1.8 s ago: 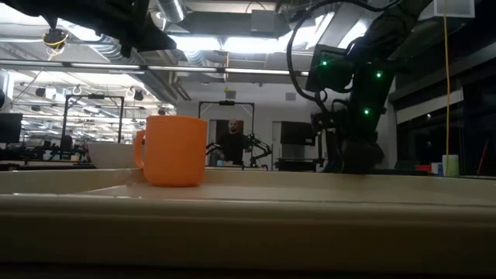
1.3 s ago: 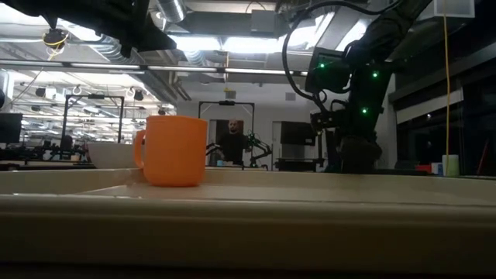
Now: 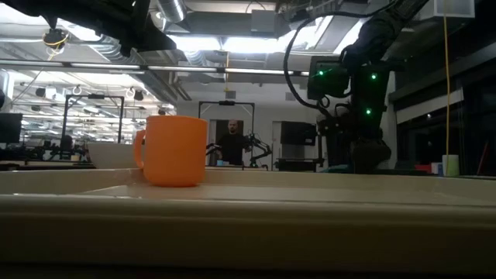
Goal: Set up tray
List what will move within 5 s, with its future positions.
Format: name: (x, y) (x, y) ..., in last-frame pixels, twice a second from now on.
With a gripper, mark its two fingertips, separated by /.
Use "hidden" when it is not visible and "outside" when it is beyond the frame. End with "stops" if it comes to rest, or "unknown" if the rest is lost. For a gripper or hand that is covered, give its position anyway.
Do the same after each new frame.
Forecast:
teal cloth: (353, 170) (353, 170) (353, 170) (358, 164) (363, 158) (360, 165) (334, 146) (318, 107) (309, 74) (300, 40) (294, 20)
left gripper: (177, 44)/(176, 49) (175, 46)/(174, 50) (175, 46)/(174, 50) (174, 47)/(173, 51) (173, 49)/(172, 52) (172, 50)/(171, 53) (172, 49)/(171, 53) (173, 44)/(171, 48) (201, 26)/(200, 29) (229, 7)/(229, 11) (246, 0)/(248, 2)
right gripper: (358, 178)/(367, 180) (350, 175)/(358, 177) (358, 180)/(366, 181) (356, 180)/(363, 181) (353, 180)/(359, 181) (350, 178)/(357, 180) (328, 140)/(333, 142) (312, 71)/(316, 73) outside outside outside

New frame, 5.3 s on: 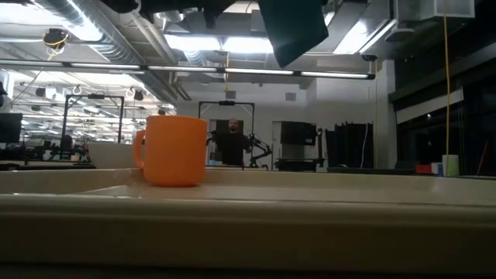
teal cloth: (291, 13) (290, 9) (289, 5) (289, 4) (289, 2) (289, 2) (287, 6) (280, 21) (312, 23) (330, 54) (356, 81)
left gripper: (252, 0)/(254, 0) (261, 0)/(265, 0) (269, 0)/(271, 0) (276, 0)/(278, 0) (281, 0)/(282, 0) (284, 0)/(285, 0) (283, 0)/(284, 0) (285, 0)/(285, 0) (314, 0)/(314, 0) (340, 2)/(340, 3) (371, 10)/(369, 15)

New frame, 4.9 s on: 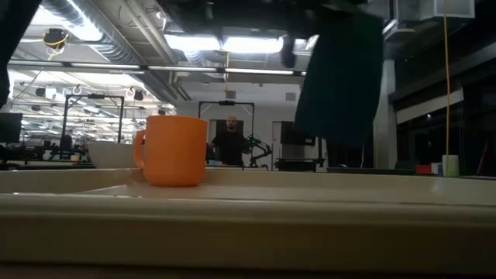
teal cloth: (342, 78) (411, 97) (380, 97) (428, 151) (436, 174) (438, 179) (437, 179) (435, 178) (433, 180) (427, 184) (425, 187)
left gripper: (363, 8)/(361, 13) (403, 17)/(401, 22) (397, 25)/(394, 31) (397, 87)/(392, 93) (417, 136)/(412, 141) (410, 151)/(406, 157) (410, 149)/(402, 158) (411, 142)/(394, 165) (406, 142)/(377, 174) (381, 165)/(357, 184) (347, 164)/(330, 170)

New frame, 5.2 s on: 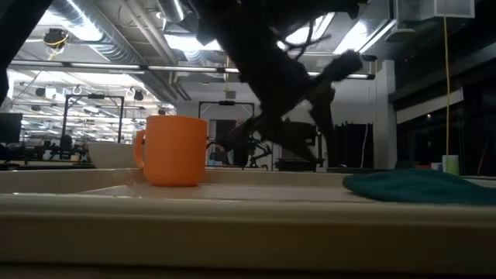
left gripper: (333, 161)/(318, 163) outside outside outside outside (153, 2)/(153, 16) (151, 21)/(150, 33) (151, 33)/(148, 43) (155, 39)/(152, 50) (158, 45)/(157, 57) (162, 52)/(161, 64)
right gripper: outside outside outside outside outside (308, 0)/(312, 4) (295, 8)/(302, 9) (288, 19)/(298, 13) (288, 19)/(298, 18) (288, 20)/(299, 22) (288, 21)/(300, 26)

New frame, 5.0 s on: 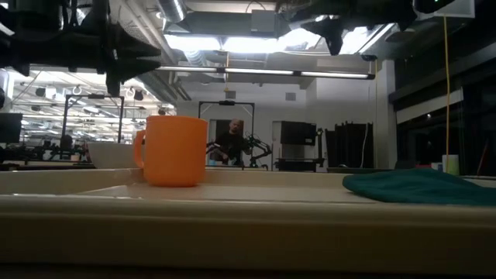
left gripper: (162, 52)/(161, 64) (156, 45)/(155, 58) (149, 45)/(149, 57) (144, 63)/(143, 73) (142, 61)/(142, 72) (133, 46)/(139, 59) (136, 51)/(141, 64) (137, 43)/(141, 56) (136, 26)/(140, 41) (136, 24)/(140, 38) (136, 18)/(140, 33)
right gripper: (288, 21)/(300, 26) (290, 20)/(301, 31) (293, 20)/(302, 35) (301, 26)/(298, 39) (294, 27)/(292, 40) (288, 19)/(289, 29) (286, 18)/(289, 26) (283, 13)/(288, 20) (279, 7)/(287, 11) (297, 40)/(296, 54) (313, 80)/(318, 90)

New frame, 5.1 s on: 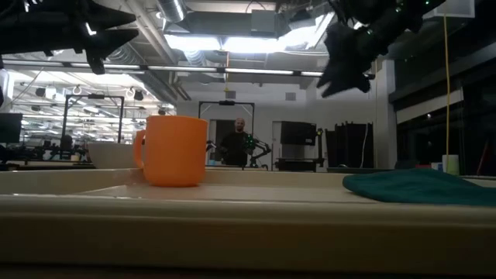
black bowl: (361, 175) (361, 175) (361, 175) (361, 175) (361, 175) (364, 172) (353, 133) (330, 75) (302, 70) (249, 81) (190, 93)
left gripper: (136, 17)/(139, 32) (142, 6)/(144, 20) (155, 5)/(154, 17) (157, 6)/(157, 18) stops
right gripper: (316, 88)/(322, 98) (348, 124)/(356, 129) (355, 159)/(365, 162) (357, 166)/(365, 168) (357, 172)/(364, 174) (358, 170)/(363, 172) (351, 122)/(356, 123) (338, 41)/(344, 42) (312, 5)/(323, 5) (266, 25)/(278, 28) (217, 56)/(229, 63)

